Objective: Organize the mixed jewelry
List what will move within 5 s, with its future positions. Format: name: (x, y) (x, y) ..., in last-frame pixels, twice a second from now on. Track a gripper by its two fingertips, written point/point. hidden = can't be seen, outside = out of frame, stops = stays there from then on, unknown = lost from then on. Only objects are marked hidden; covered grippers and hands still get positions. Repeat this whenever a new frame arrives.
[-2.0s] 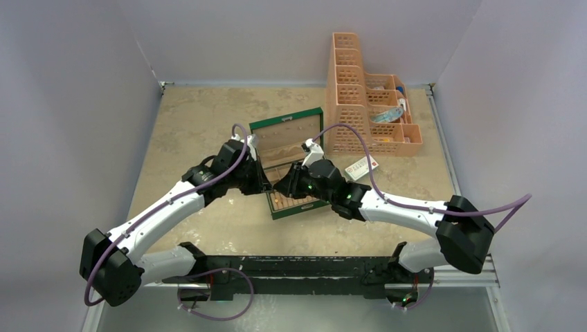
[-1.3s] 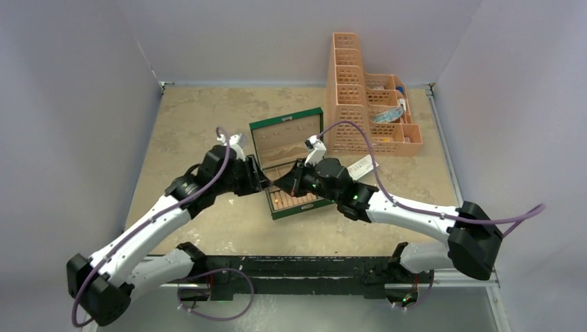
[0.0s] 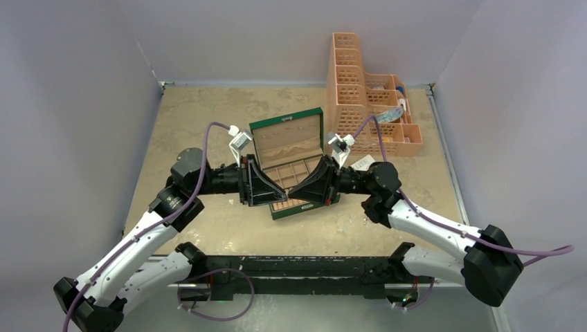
robot's left gripper: (286, 193)/(287, 196) (287, 196)/(287, 197) (282, 183)/(282, 183) (286, 188)/(287, 188) (283, 197)/(284, 197) (286, 197)/(287, 197) (286, 197)/(287, 197) (286, 197)/(287, 197) (285, 197)/(289, 196) (284, 187)/(292, 185) (266, 184)/(276, 184)
robot's right gripper: (289, 193)/(289, 193) (290, 194)/(290, 194) (291, 183)/(292, 176) (318, 154)/(329, 159) (327, 155)/(337, 161) (327, 158)/(337, 164) (327, 160)/(337, 166) (327, 160)/(337, 166) (327, 160)/(337, 166) (328, 162)/(339, 168) (341, 161)/(358, 170)

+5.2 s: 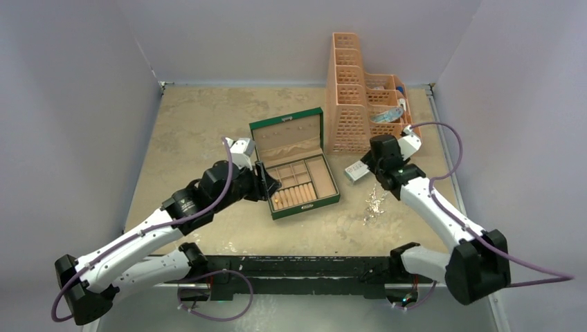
robot's right gripper: (369, 157)/(381, 167) (383, 174)/(394, 182) (387, 177)/(393, 182) (390, 175)/(390, 175) (398, 165)/(398, 165) (389, 175)/(396, 181) (386, 186)/(391, 191) (386, 190)/(388, 192) (385, 187)/(385, 187) (381, 181)/(387, 184) (369, 187)/(376, 191)

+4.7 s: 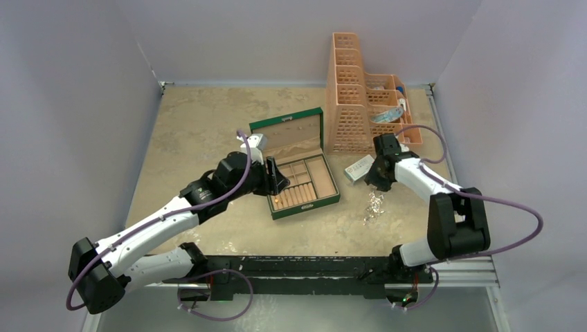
silver chain necklace: (375, 199) (374, 199) (372, 197) (368, 187) (359, 177) (348, 172) (336, 168) stops
robot's left gripper: (277, 180)/(288, 181) (277, 179)/(288, 180) (276, 179)/(287, 180) (281, 180)/(292, 181) (292, 176)/(302, 175) (303, 169)/(312, 167) (307, 169)/(316, 164) (319, 170)/(326, 155) (328, 168)/(332, 151) (335, 168)/(338, 154) (335, 164)/(337, 153)
robot's right gripper: (370, 183)/(377, 187) (370, 186)/(377, 190) (369, 187)/(369, 187) (371, 176)/(371, 176) (365, 168)/(365, 168) (352, 162)/(352, 162) (343, 155)/(343, 155) (339, 158)/(339, 158) stops

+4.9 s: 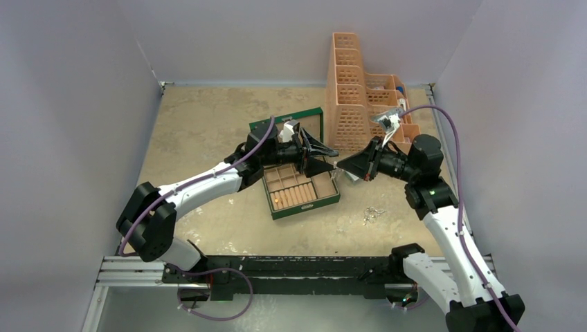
silver chain necklace: (337, 172) (336, 176) (335, 196) (330, 220) (330, 220) (330, 220) (330, 222) (329, 221) (329, 205) (331, 182) (332, 165)
robot's left gripper: (335, 165)/(338, 154) (335, 164)/(337, 154) (335, 163)/(337, 156) (319, 171)/(321, 167) (292, 181)/(298, 177) (286, 185)/(293, 182) (285, 185)/(292, 181) (285, 186)/(291, 182) (287, 187)/(295, 183) (289, 189)/(298, 185) (300, 163)/(309, 166)
robot's right gripper: (338, 162)/(338, 162) (338, 162)/(338, 162) (338, 161)/(338, 161) (346, 164)/(352, 165) (333, 204)/(343, 208) (330, 223)/(334, 224) (333, 220)/(333, 220) (336, 220)/(336, 220) (334, 208)/(334, 208) (333, 181)/(333, 181) (334, 155)/(334, 155)

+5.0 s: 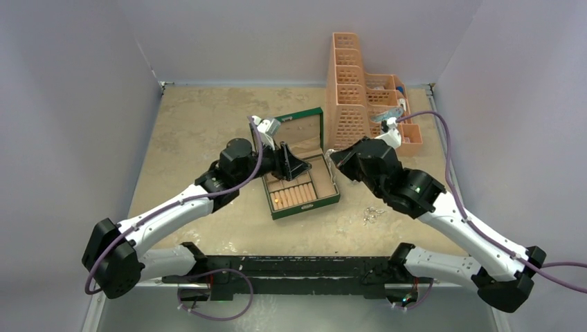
silver chain necklace: (332, 164) (322, 144) (319, 136) (317, 133) (319, 132) (317, 137) (309, 139) (309, 136) (306, 133) (301, 129) (300, 128)
robot's left gripper: (301, 160)/(310, 165) (307, 151)/(316, 161) (313, 146)/(321, 156) (319, 144)/(324, 153) (320, 145)/(321, 146) (308, 137)/(308, 138) (291, 135)/(292, 135) (296, 130)/(297, 130) (289, 123)/(289, 123) (283, 124)/(284, 124) (281, 125)/(282, 125)
robot's right gripper: (333, 154)/(333, 154) (326, 132)/(326, 132) (324, 124)/(324, 124) (323, 120)/(323, 120) (323, 120)/(323, 120) (323, 125)/(323, 125) (321, 133)/(321, 133) (324, 128)/(324, 128) (314, 128)/(314, 128) (311, 120)/(311, 120) (310, 119)/(310, 119)

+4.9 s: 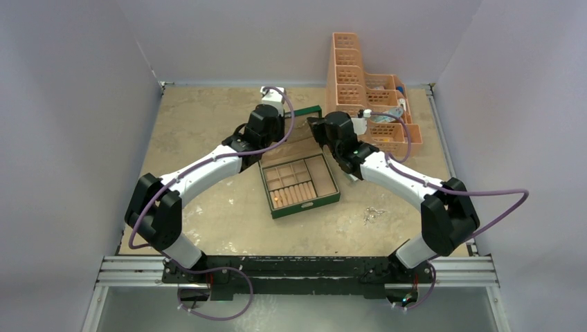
robot's left gripper: (281, 124)/(282, 125) (280, 128)/(282, 128) (279, 129)/(282, 129) (280, 129)/(283, 129) (280, 129)/(284, 129) (278, 129)/(282, 129) (279, 130)/(284, 130) (279, 130)/(285, 130) (272, 134)/(279, 134) (270, 141)/(277, 141) (270, 144)/(276, 144)
robot's right gripper: (310, 119)/(310, 119) (312, 115)/(312, 115) (311, 118)/(311, 118) (313, 122)/(313, 122) (312, 124)/(312, 124) (311, 127)/(311, 127) (312, 130)/(314, 141) (309, 132)/(317, 141) (305, 132)/(315, 131) stops

